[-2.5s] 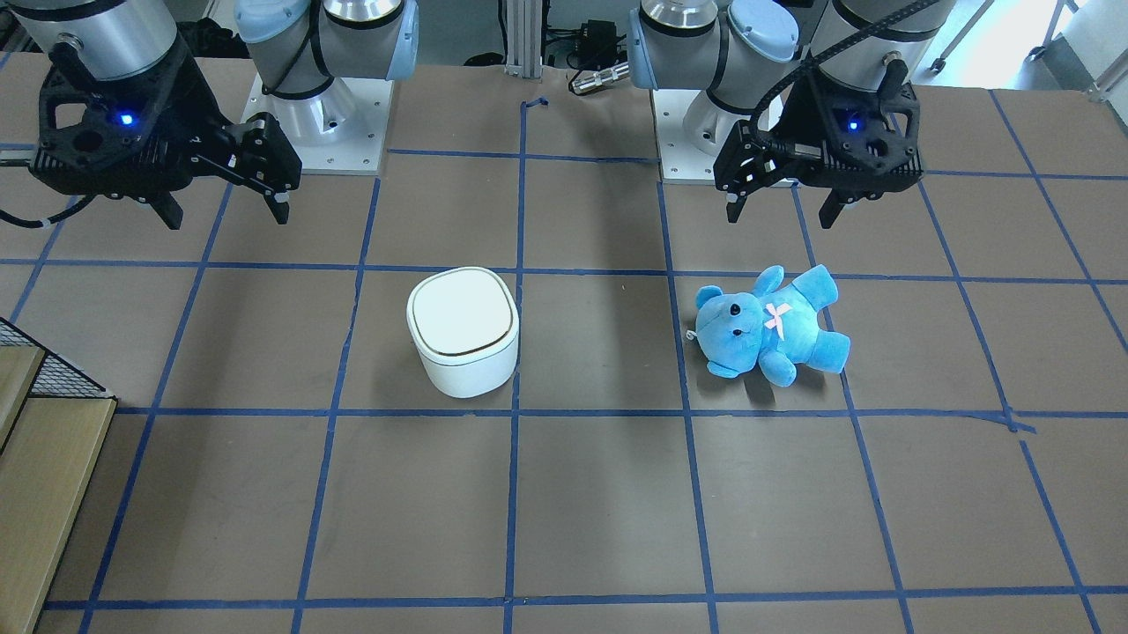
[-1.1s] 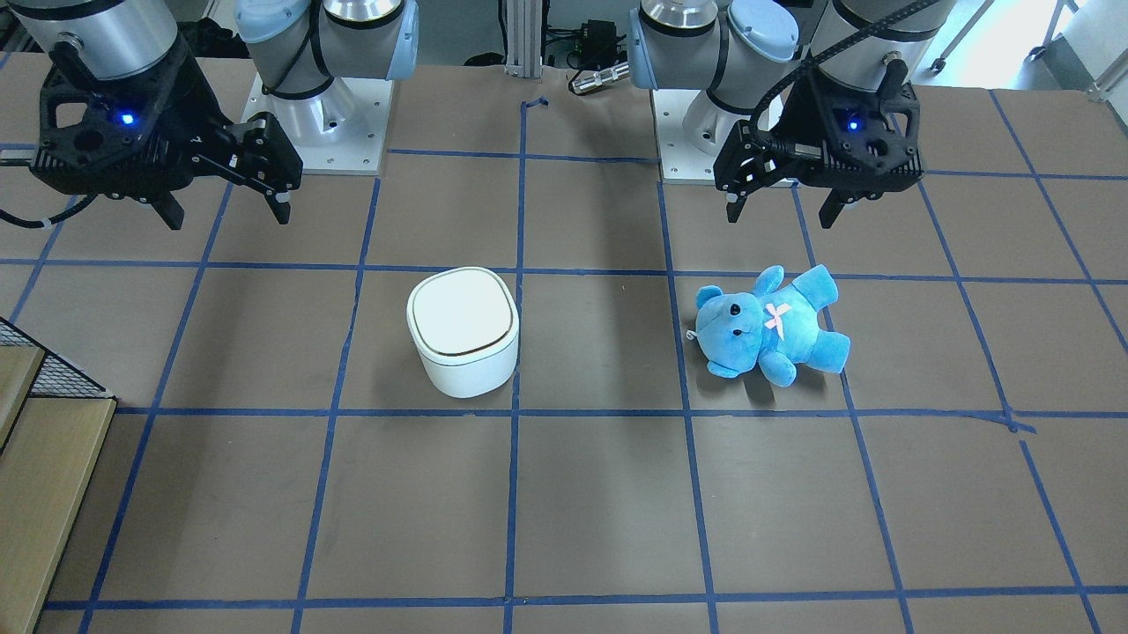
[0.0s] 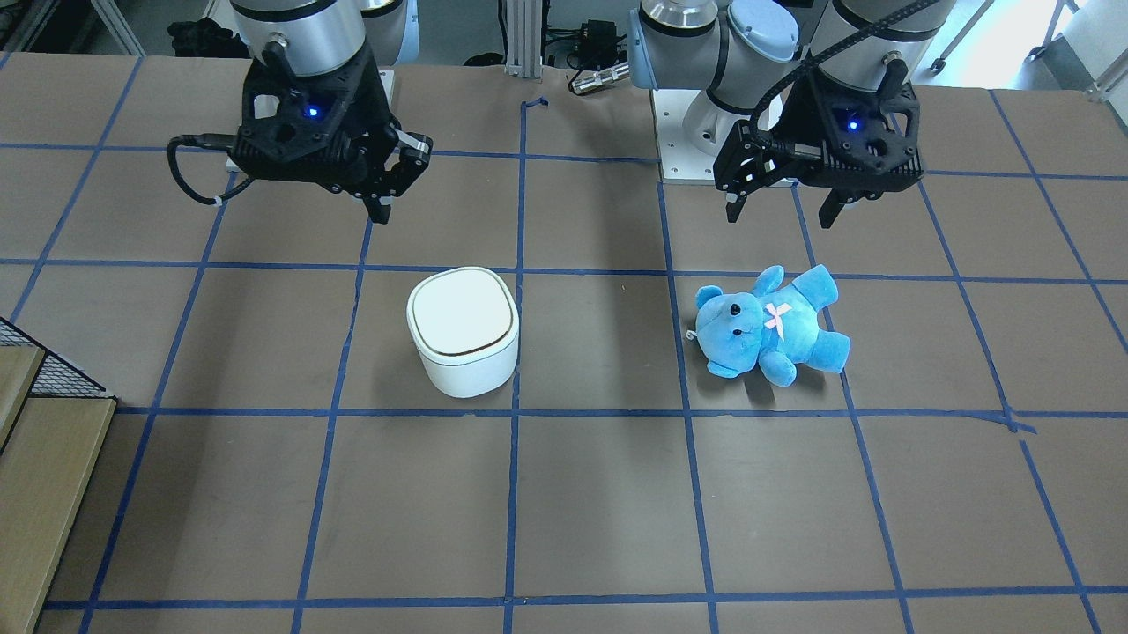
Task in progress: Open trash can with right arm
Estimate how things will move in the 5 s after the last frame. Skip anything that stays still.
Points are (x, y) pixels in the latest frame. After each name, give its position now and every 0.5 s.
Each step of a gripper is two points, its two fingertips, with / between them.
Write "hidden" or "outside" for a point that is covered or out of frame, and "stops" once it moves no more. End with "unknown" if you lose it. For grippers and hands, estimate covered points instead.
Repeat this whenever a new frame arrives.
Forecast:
white trash can lid: (462, 310) (462, 310) (462, 310) (462, 310) (462, 311) (463, 310) (466, 305) (468, 300) (473, 290) (478, 282) (478, 282)
robot's right gripper: (381, 212)/(367, 211) (449, 216)/(449, 216) (448, 227)/(448, 226) (431, 261)/(431, 260) (434, 282)/(434, 282) (437, 285)/(437, 285) (437, 286)/(436, 286) (432, 278)/(432, 278) (418, 240)/(418, 240) (352, 216)/(352, 216) (277, 221)/(276, 221)

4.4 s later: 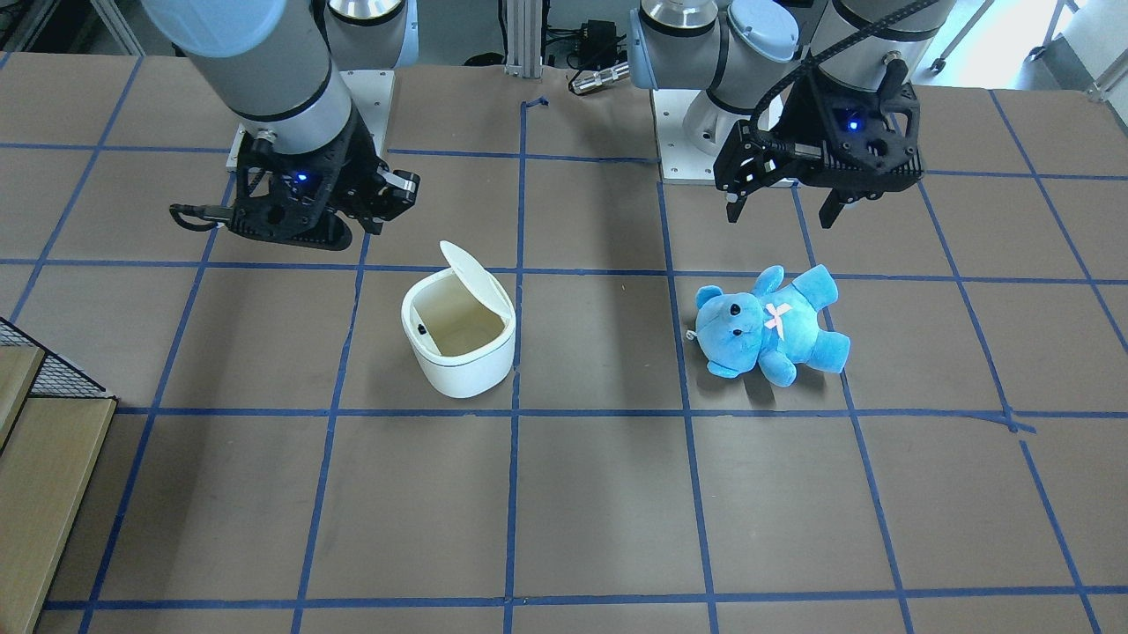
robot's right gripper: (373, 217)/(373, 216) (289, 220)/(288, 220) (269, 223)/(237, 226) (293, 211)/(197, 220) (291, 218)/(192, 222) (286, 212)/(186, 209) (264, 206)/(164, 207) (259, 209)/(161, 198) (263, 209)/(165, 197) (269, 207)/(174, 196) (280, 202)/(187, 192)

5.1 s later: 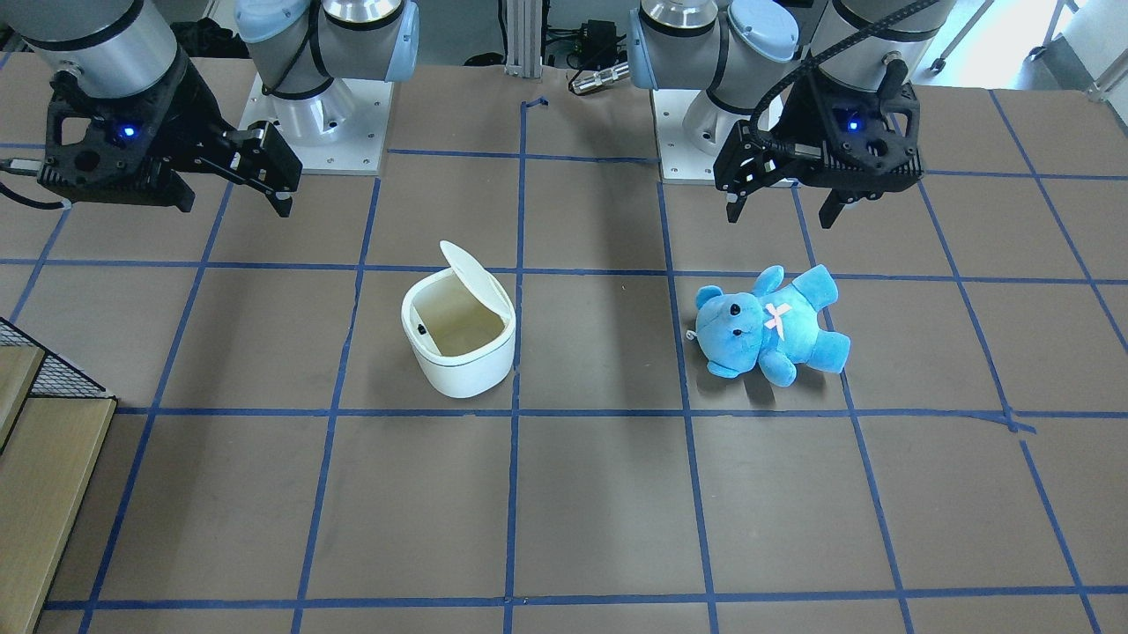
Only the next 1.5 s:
robot's right gripper: (283, 202)/(190, 192) (311, 205)/(218, 199) stops

